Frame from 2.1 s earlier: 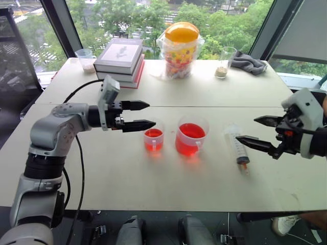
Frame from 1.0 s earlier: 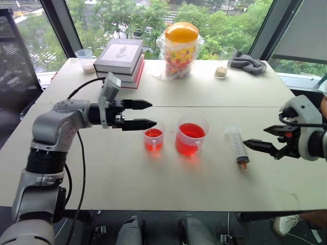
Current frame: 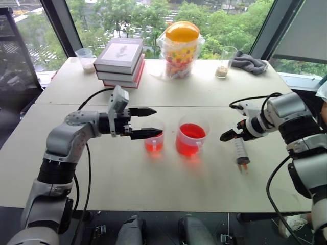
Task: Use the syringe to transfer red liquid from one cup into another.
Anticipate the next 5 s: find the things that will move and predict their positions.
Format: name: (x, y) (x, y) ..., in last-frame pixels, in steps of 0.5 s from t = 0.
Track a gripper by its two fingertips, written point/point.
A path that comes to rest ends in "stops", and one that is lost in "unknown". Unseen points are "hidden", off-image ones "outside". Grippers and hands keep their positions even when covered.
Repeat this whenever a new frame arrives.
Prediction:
clear plastic syringe: (238, 146) (240, 142) (220, 81) (204, 100) (196, 112) (193, 115) (192, 116) (195, 114) (195, 114) (195, 108) (194, 94)
left gripper: (163, 131)/(157, 112) (163, 128)/(157, 109) (164, 119)/(159, 99) (176, 110)/(173, 88) (195, 106)/(194, 83) (203, 110)/(201, 91) (203, 98)/(200, 95) (206, 94)/(204, 91) (206, 93)/(204, 90) (203, 91)/(201, 85) (182, 94)/(177, 77)
right gripper: (220, 140)/(230, 132) (225, 135)/(232, 129) (209, 73)/(218, 71) (196, 92)/(212, 87) (188, 107)/(205, 100) (185, 111)/(201, 105) (182, 110)/(199, 106) (185, 108)/(202, 104) (185, 111)/(201, 107) (185, 108)/(202, 104) (183, 96)/(201, 89)

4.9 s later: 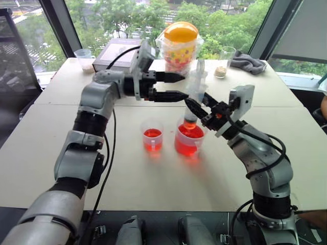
clear plastic syringe: (195, 97) (190, 83) (154, 92) (154, 107) (154, 106) (153, 104) (152, 102) (152, 102) (164, 89) (219, 45) (241, 133)
left gripper: (189, 96)/(185, 78) (154, 88)/(147, 73) (133, 80)/(124, 65) (143, 76)/(135, 61) (153, 79)/(148, 66) (156, 75)/(152, 68) (157, 73)/(155, 70) (153, 79)/(150, 73) (139, 95)/(133, 77) (148, 115)/(143, 96) (155, 124)/(150, 105)
right gripper: (184, 99)/(202, 92) (178, 84)/(197, 78) (143, 94)/(159, 86) (144, 109)/(159, 101) (144, 106)/(158, 98) (142, 103)/(157, 95) (141, 100)/(156, 92) (140, 98)/(156, 91) (154, 83)/(169, 77) (210, 35)/(221, 33) (228, 125)/(235, 120)

